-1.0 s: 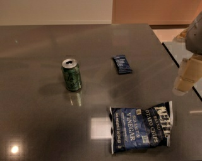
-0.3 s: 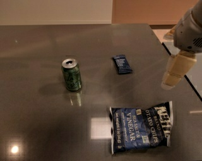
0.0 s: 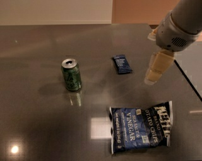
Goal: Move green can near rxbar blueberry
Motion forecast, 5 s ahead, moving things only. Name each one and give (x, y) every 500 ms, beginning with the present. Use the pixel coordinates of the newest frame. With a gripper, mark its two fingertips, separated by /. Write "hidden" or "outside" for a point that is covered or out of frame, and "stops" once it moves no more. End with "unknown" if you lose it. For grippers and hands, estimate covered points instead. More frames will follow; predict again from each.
green soda can: (72, 75) (72, 75) (72, 75) (72, 75) (72, 75) (72, 75) (72, 75) (73, 74) (78, 70) (90, 63) (103, 56)
robot gripper: (148, 82)/(149, 37) (125, 80)/(128, 39) (107, 79)/(110, 40) (90, 80)/(94, 41) (81, 81)/(85, 45) (76, 82)/(78, 50) (70, 82)/(71, 56) (68, 77)/(69, 61) (73, 72)/(74, 56) (86, 65)/(88, 50) (98, 58)/(101, 44)

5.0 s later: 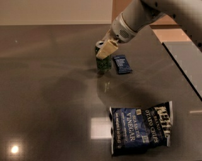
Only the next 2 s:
green soda can: (103, 56) (106, 56) (107, 57) (108, 57) (108, 58)
robot gripper: (98, 58)/(101, 44) (102, 57)/(104, 43) (103, 58)/(107, 41) (103, 62)/(109, 39) (103, 65)/(112, 37)

